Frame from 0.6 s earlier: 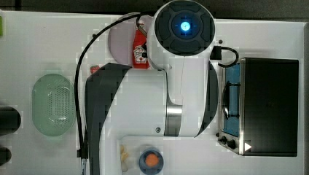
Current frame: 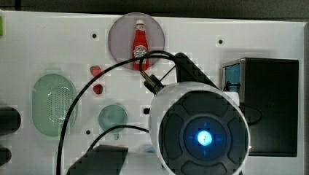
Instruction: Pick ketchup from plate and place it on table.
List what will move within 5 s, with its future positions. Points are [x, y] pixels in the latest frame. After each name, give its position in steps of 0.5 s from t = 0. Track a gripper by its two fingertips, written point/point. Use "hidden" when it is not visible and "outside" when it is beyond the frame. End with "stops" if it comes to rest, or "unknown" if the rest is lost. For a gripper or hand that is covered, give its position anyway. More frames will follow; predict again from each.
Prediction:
red ketchup bottle: [141, 47] [141, 47] [141, 47] [141, 47] hidden hidden [141, 37] hidden hidden [162, 37] [169, 85]
gripper: [183, 114]/[158, 88] [169, 87]/[148, 67] [159, 78]/[141, 63] [153, 71]/[133, 65] [155, 56]/[135, 55] [155, 46]/[135, 46] [150, 47]/[136, 47] [151, 49]/[137, 49] [155, 44]/[138, 43] [176, 54]/[155, 50] [178, 104]/[161, 100]

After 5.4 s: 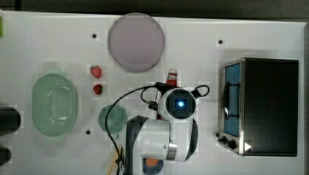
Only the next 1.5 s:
red ketchup bottle: [168, 97] [165, 98] [162, 100] [162, 102]
gripper: [175, 112]/[160, 108] [174, 111]/[155, 106] [176, 110]/[156, 102] [182, 107]/[159, 88]

